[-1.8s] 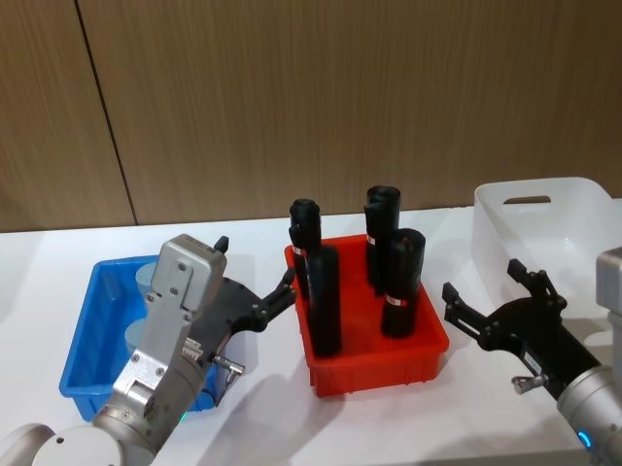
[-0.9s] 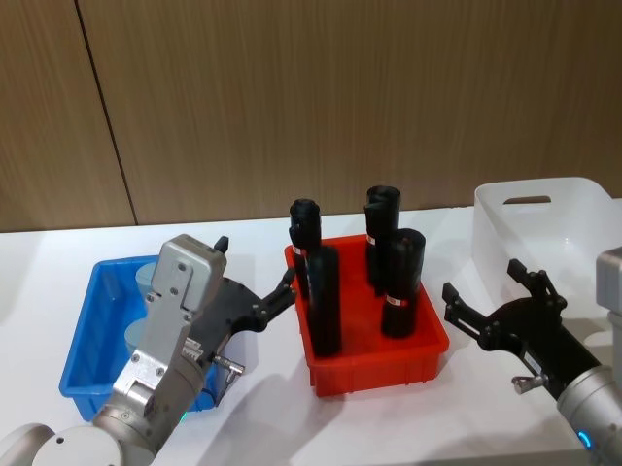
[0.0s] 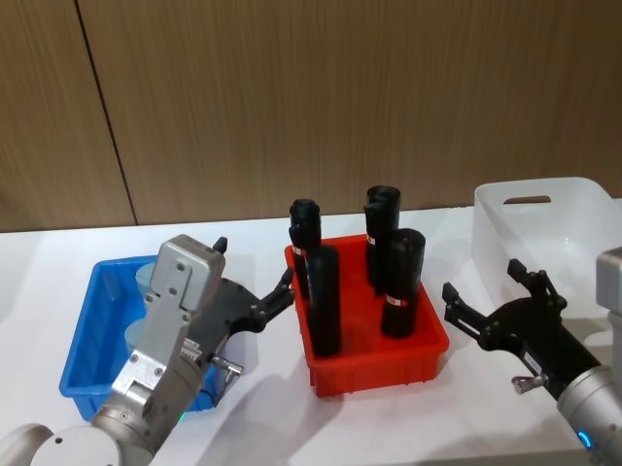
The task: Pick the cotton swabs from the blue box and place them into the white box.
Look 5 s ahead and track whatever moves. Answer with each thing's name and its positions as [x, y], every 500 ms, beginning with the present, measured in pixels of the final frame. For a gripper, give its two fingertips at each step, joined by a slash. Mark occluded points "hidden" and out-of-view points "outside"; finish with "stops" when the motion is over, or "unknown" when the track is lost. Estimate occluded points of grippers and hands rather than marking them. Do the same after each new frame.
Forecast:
cotton swab jar with blue lid: [150, 349] hidden hidden [150, 349] [150, 349] [150, 349] [150, 349] [150, 349] [150, 349] [148, 339] [158, 317]
robot's left gripper: [222, 249]/[285, 277] [202, 256]/[265, 279] [178, 266]/[238, 281] [155, 283]/[213, 290] [139, 298]/[195, 300] [121, 308]/[179, 308] [112, 319]/[170, 316] [120, 328]/[177, 324] [126, 333]/[175, 329] [123, 332]/[162, 330] [134, 295]/[174, 297]

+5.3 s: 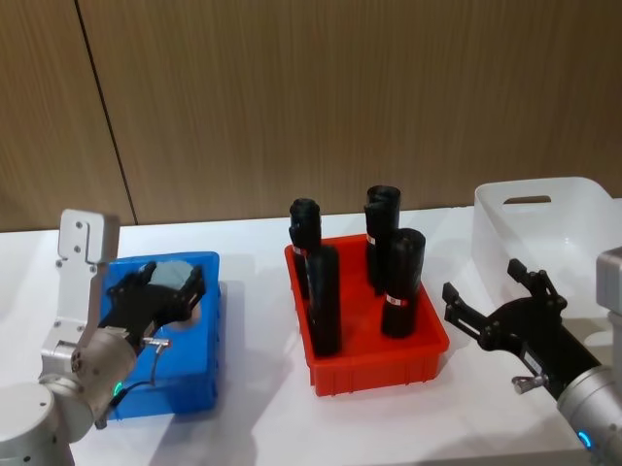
cotton swab jar with blue lid: [176, 294] [225, 268] [279, 246] [319, 227] [345, 216] [351, 214] stops
robot's left gripper: [156, 273]/[196, 277] [204, 244]/[243, 253] [263, 216]/[299, 225] [308, 191]/[342, 201] [331, 183]/[364, 194] [337, 180]/[371, 191] stops
robot's right gripper: [447, 287]/[509, 264] [447, 287]/[509, 264] [447, 287]/[509, 264] [447, 287]/[509, 264] [447, 287]/[509, 264] [445, 287]/[508, 264] [435, 288]/[494, 261] [421, 283]/[476, 258] [408, 278]/[461, 256] [389, 268]/[441, 246] [368, 256]/[420, 233]

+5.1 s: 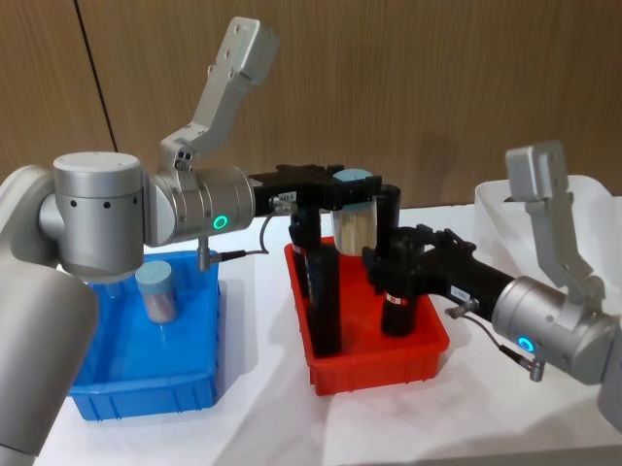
cotton swab jar with blue lid: [354, 213] [354, 213] [353, 216] [352, 220] [352, 224] [355, 223] [361, 223] [408, 221] [462, 217] [518, 216] [556, 226]
robot's right gripper: [365, 252]/[417, 230] [348, 239]/[399, 218] [332, 230]/[382, 209] [330, 223]/[364, 208] [327, 217]/[361, 202] [328, 213]/[362, 198] [337, 216]/[371, 202] [370, 219]/[405, 207] [430, 209]/[466, 200] [499, 203]/[538, 197] [534, 213]/[572, 207]

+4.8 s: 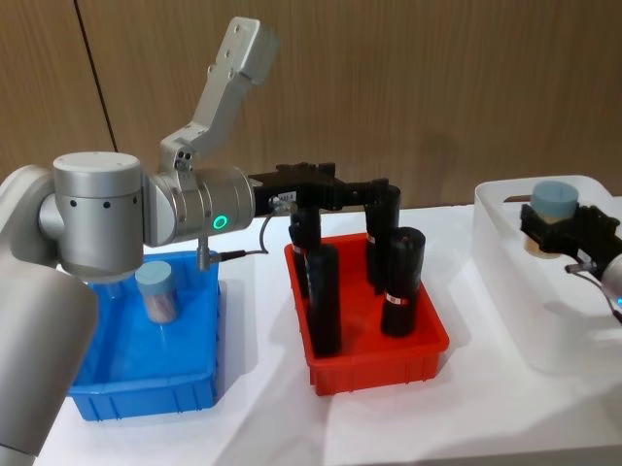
cotton swab jar with blue lid: [550, 219] [564, 236] [572, 261] [581, 286] [589, 311] stops
robot's left gripper: [331, 176]/[381, 192] [331, 176]/[381, 192] [331, 176]/[381, 193] [331, 176]/[381, 192] [331, 176]/[381, 192] [331, 176]/[381, 192] [331, 176]/[381, 192] [324, 181]/[375, 198] [289, 201]/[342, 225] [259, 221]/[315, 248] [235, 238]/[296, 267]
robot's right gripper: [524, 208]/[563, 202] [540, 224]/[577, 219] [539, 238]/[586, 231] [540, 236]/[594, 228] [546, 220]/[601, 212] [556, 207]/[614, 201] [565, 204]/outside [558, 208]/outside [500, 246]/[563, 232] [450, 283]/[513, 261] [447, 287]/[509, 264]

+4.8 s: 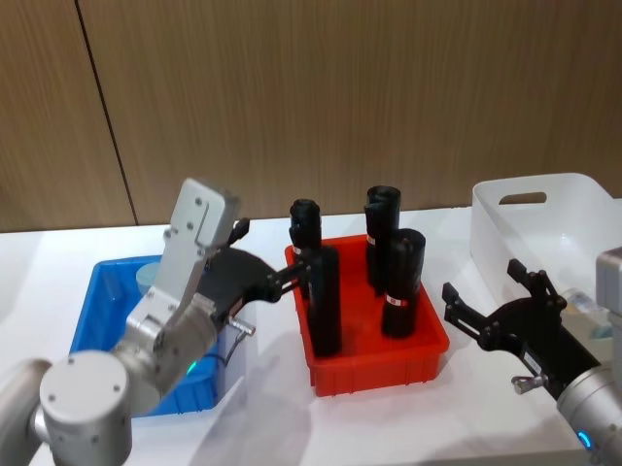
robot's left gripper: [245, 230]/[303, 259] [225, 246]/[288, 275] stops
robot's right gripper: [447, 287]/[509, 264] [447, 287]/[509, 264] [447, 287]/[509, 264] [447, 287]/[509, 264] [446, 287]/[508, 264] [437, 284]/[494, 260] [427, 273]/[478, 250] [406, 270]/[452, 246] [392, 274]/[434, 249] [385, 266]/[426, 243] [382, 258]/[422, 237]

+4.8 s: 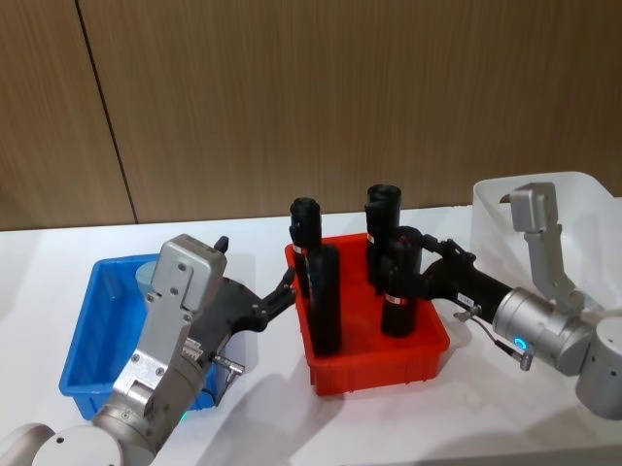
cotton swab jar with blue lid: [587, 314] [587, 314] [587, 314] [587, 314] [587, 314] [587, 314] hidden [587, 314] [587, 314] [590, 314] [603, 314]
black garbage bag roll: [401, 282] [398, 283] [395, 283] [397, 283] [397, 282] [394, 266] [411, 219] [460, 171] [526, 161] [579, 197] [567, 268]
robot's right gripper: [383, 260]/[424, 239] [379, 256]/[418, 235] [367, 260]/[405, 238] [364, 263]/[402, 241] [372, 251]/[394, 238] [371, 235]/[393, 223] [388, 182]/[412, 170] [443, 130]/[472, 118] [513, 118]/[547, 109] [571, 149]/[606, 143] [584, 175]/outside

